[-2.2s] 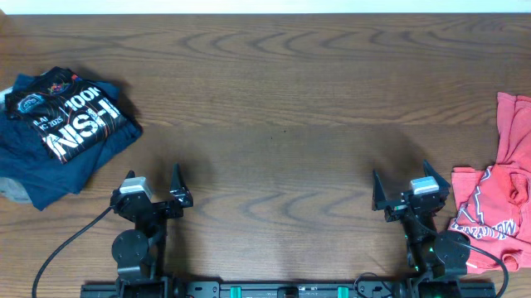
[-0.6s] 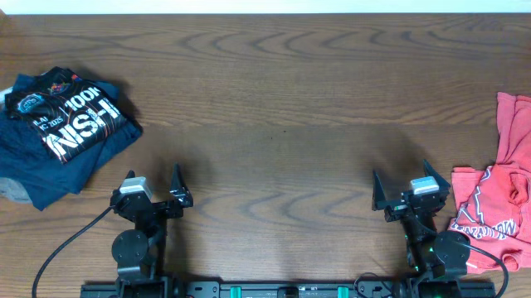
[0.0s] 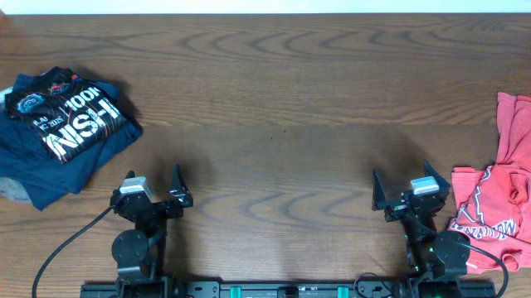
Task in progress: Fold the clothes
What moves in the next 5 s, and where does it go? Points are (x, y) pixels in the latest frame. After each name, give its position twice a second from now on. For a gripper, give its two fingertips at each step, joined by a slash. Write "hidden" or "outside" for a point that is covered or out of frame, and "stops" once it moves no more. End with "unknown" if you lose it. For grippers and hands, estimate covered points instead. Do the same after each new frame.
red soccer T-shirt: (502, 195) (502, 195) (502, 195) (502, 195) (502, 195) (479, 180) (440, 125) (417, 87) (416, 87) (401, 104) (367, 148)
robot's left gripper: (134, 172)/(176, 166) (137, 173)/(178, 167) (143, 173)/(183, 164) (144, 172)/(184, 159) (145, 172)/(184, 160) (144, 168)/(184, 156) (144, 166)/(183, 154) (143, 165)/(183, 152) (143, 164)/(183, 152) (143, 160)/(183, 148) (143, 157)/(182, 145)
robot's right gripper: (375, 171)/(421, 162) (380, 171)/(426, 165) (396, 171)/(444, 171) (409, 156)/(452, 164) (445, 176)/(476, 194) (440, 164)/(440, 164) (390, 86)/(405, 86) (399, 109)/(427, 116) (369, 113)/(385, 117) (337, 96)/(337, 96) (333, 160)/(351, 155)

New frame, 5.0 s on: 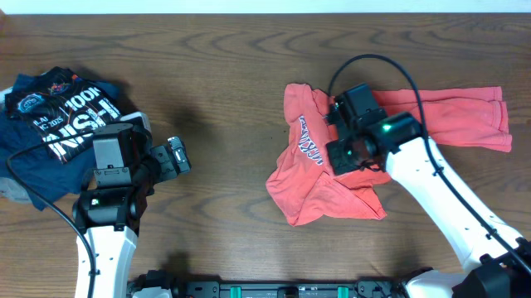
red soccer T-shirt: (367, 148) (367, 148) (367, 148) (366, 145) (356, 146) (331, 150) (305, 155) (306, 154) (306, 154) (314, 152) (324, 149)
robot's left gripper: (143, 157)/(182, 145) (211, 170)/(244, 161) (267, 216)/(301, 202) (300, 215)/(304, 214) (232, 184)/(233, 183) (200, 175)/(201, 175) (201, 176)/(201, 175) (200, 167)/(201, 167) (200, 169)/(201, 169) (199, 136)/(199, 135) (171, 69)/(172, 69)
robot's right gripper: (333, 160)/(351, 155) (383, 144)/(423, 152) (393, 148)/(434, 159) (393, 149)/(433, 159) (405, 152)/(446, 166) (411, 146)/(446, 163) (414, 156)/(427, 165) (428, 150)/(439, 159) (422, 159)/(435, 170) (443, 133)/(444, 134) (495, 90)/(498, 92)

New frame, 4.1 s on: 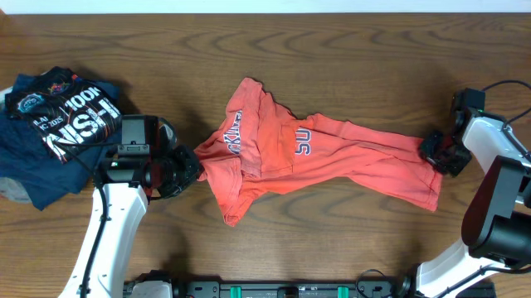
red soccer T-shirt: (306, 154) (316, 151) (326, 148) (336, 145) (333, 141) (329, 137) (329, 127) (329, 125) (329, 125) (329, 126) (325, 109)
robot's left gripper: (200, 169)/(201, 169) (195, 103)/(195, 103) (187, 97)/(187, 97) (215, 156)/(216, 156) (206, 156)/(207, 156) (206, 146)/(207, 146) (221, 120)/(221, 120) (217, 136)/(218, 136) (217, 137)/(217, 137) (215, 137)/(216, 136) (158, 103)/(159, 103)
robot's right gripper: (427, 162)/(432, 166) (461, 99)/(461, 99) (491, 106)/(499, 110) (463, 151)/(480, 160) (415, 205)/(431, 215) (426, 175)/(426, 175) (432, 151)/(446, 161) (440, 179)/(455, 192) (447, 178)/(452, 184) (443, 186)/(443, 186) (516, 130)/(516, 130)

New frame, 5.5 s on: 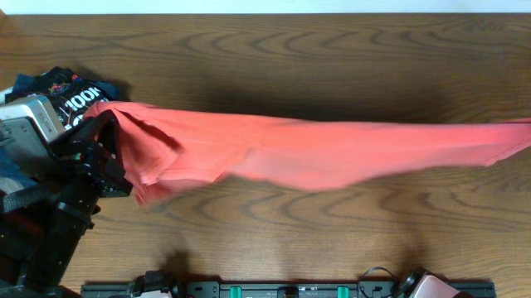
red soccer T-shirt: (299, 150) (303, 95) (308, 41) (319, 25) (320, 89) (320, 142) (319, 132) (318, 123) stops
robot's left gripper: (112, 108)/(113, 108) (143, 33)/(144, 32) outside (171, 33)/(172, 33) (191, 168)/(192, 168) (185, 209)/(186, 209) (195, 158)/(196, 158) (201, 135)/(202, 135) (199, 130)/(200, 129) (197, 152)/(220, 145) (217, 171)/(240, 167)
robot's right gripper: outside (511, 66)/(511, 66) outside (515, 56)/(515, 56) (488, 171)/(488, 171) (489, 202)/(489, 202) (478, 160)/(478, 160) (472, 137)/(472, 137) (463, 125)/(466, 127) (446, 145)/(459, 153) (436, 162)/(447, 169)

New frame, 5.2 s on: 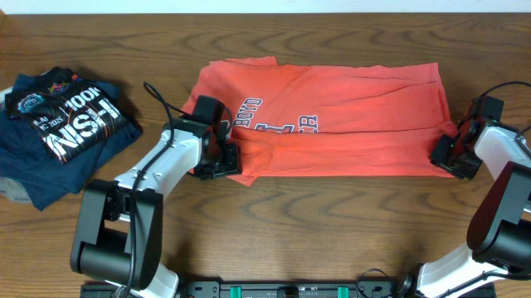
robot's left gripper: (222, 172)/(241, 170) (242, 177)/(259, 182) (243, 175)/(252, 178) (249, 181)/(256, 184) (248, 146)/(249, 146) (241, 136)/(256, 140) (259, 172)/(272, 179) (254, 169)/(263, 173) (252, 175)/(253, 175) (228, 105)/(236, 106) (198, 129)/(221, 131)

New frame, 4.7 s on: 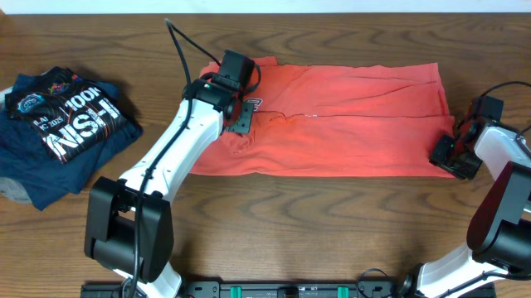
red soccer T-shirt: (317, 120) (317, 120) (318, 124) (321, 144) (325, 163) stops
robot's left gripper: (218, 117)/(240, 122) (174, 142)/(200, 140) (175, 163)/(202, 155) (192, 169)/(194, 169) (189, 212)/(191, 211) (173, 152)/(206, 141) (227, 89)/(258, 89) (256, 91)/(284, 94) (260, 102)/(279, 104) (274, 104)/(275, 104) (256, 88)/(257, 88)
robot's right gripper: (435, 162)/(449, 169) (438, 164)/(456, 174) (448, 161)/(469, 174) (449, 178)/(449, 178) (471, 207)/(471, 208) (469, 159)/(488, 177) (437, 153)/(458, 167) (436, 156)/(457, 170) (436, 156)/(457, 170) (437, 157)/(457, 170) (430, 157)/(453, 170)

